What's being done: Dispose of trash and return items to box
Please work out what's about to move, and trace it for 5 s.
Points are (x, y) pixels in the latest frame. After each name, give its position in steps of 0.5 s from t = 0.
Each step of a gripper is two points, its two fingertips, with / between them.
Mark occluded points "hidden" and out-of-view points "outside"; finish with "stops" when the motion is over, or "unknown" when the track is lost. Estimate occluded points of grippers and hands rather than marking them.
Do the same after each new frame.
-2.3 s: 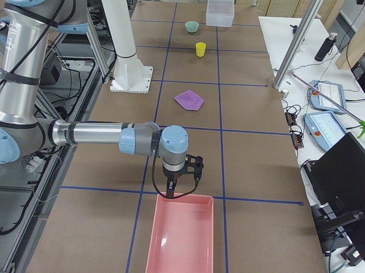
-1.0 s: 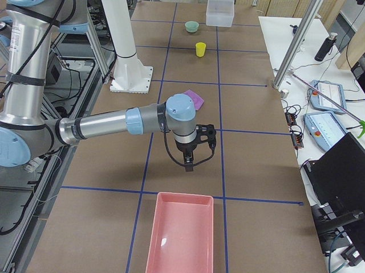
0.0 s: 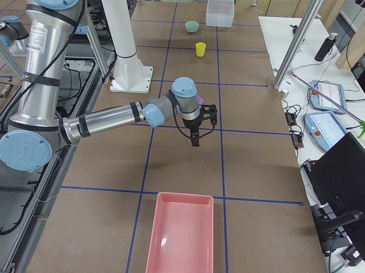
mint green bowl: (192, 27) (192, 27) (192, 27) (192, 27) (192, 27) (192, 27) (201, 18) (210, 8) (217, 3) (218, 8) (219, 13)
robot's left gripper: outside/(194, 2) (193, 6)/(193, 10) (191, 13)/(191, 18) (190, 18)/(189, 23) (191, 25)/(190, 27) (190, 26)/(190, 26) (193, 20)/(193, 20) (204, 8)/(204, 8) (218, 0)/(218, 1) (220, 5)/(220, 6) (218, 13)/(218, 13)

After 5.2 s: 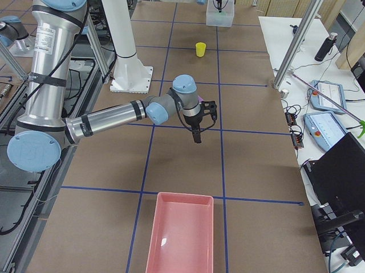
yellow cup: (200, 49) (200, 49) (200, 49) (200, 49) (200, 49) (201, 48) (202, 44) (203, 40) (211, 23) (220, 4) (222, 2)
robot's left gripper: (218, 13)/(217, 13) (219, 7)/(219, 11) (220, 2)/(219, 7) (211, 22)/(211, 27) (203, 36)/(203, 42) (199, 42)/(199, 47) (198, 48)/(198, 48) (201, 40)/(201, 40) (206, 20)/(206, 20) (218, 2)/(217, 2) outside

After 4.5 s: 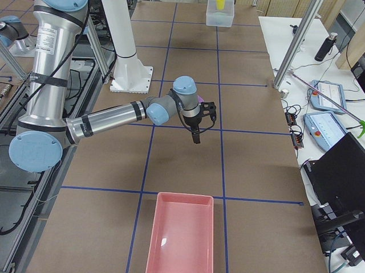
yellow cup: (220, 3) (222, 2) (221, 7) (220, 12) stops
robot's left gripper: (218, 1)/(218, 1) outside (219, 8)/(219, 8) (219, 10)/(219, 11) (220, 9)/(219, 12) outside/(219, 5) outside outside stops
robot's right gripper: (197, 128)/(198, 143) (196, 127)/(198, 142) (198, 126)/(200, 141) (198, 126)/(200, 141) (200, 124)/(202, 139) (201, 120)/(203, 134) (202, 110)/(203, 124) (199, 90)/(197, 103) (191, 79)/(189, 89) (188, 85)/(186, 94) (189, 89)/(187, 94)

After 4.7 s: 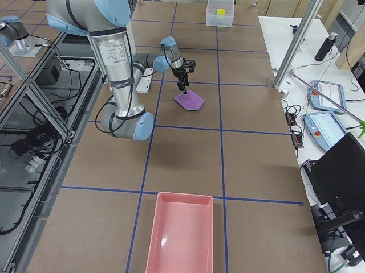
purple cloth: (189, 101) (189, 101) (192, 100) (197, 100) (202, 100) (206, 119) (199, 155) (184, 192) (179, 212) (181, 220) (182, 225)
robot's right gripper: (188, 87)/(186, 94) (190, 91)/(189, 93) (192, 91)/(192, 92) (195, 89)/(195, 89) (205, 86)/(205, 86) (215, 103)/(216, 103) (211, 144)/(211, 145) (191, 186)/(192, 186) (182, 216)/(182, 216) (185, 218)/(186, 219) (197, 186)/(198, 201)

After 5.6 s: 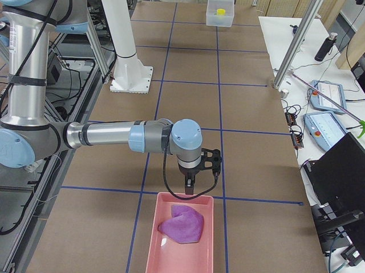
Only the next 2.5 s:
robot's right gripper: (192, 169)/(191, 190) (182, 175)/(179, 197) (179, 172)/(177, 193) (179, 170)/(177, 191) (179, 169)/(178, 189) (177, 166)/(176, 187)

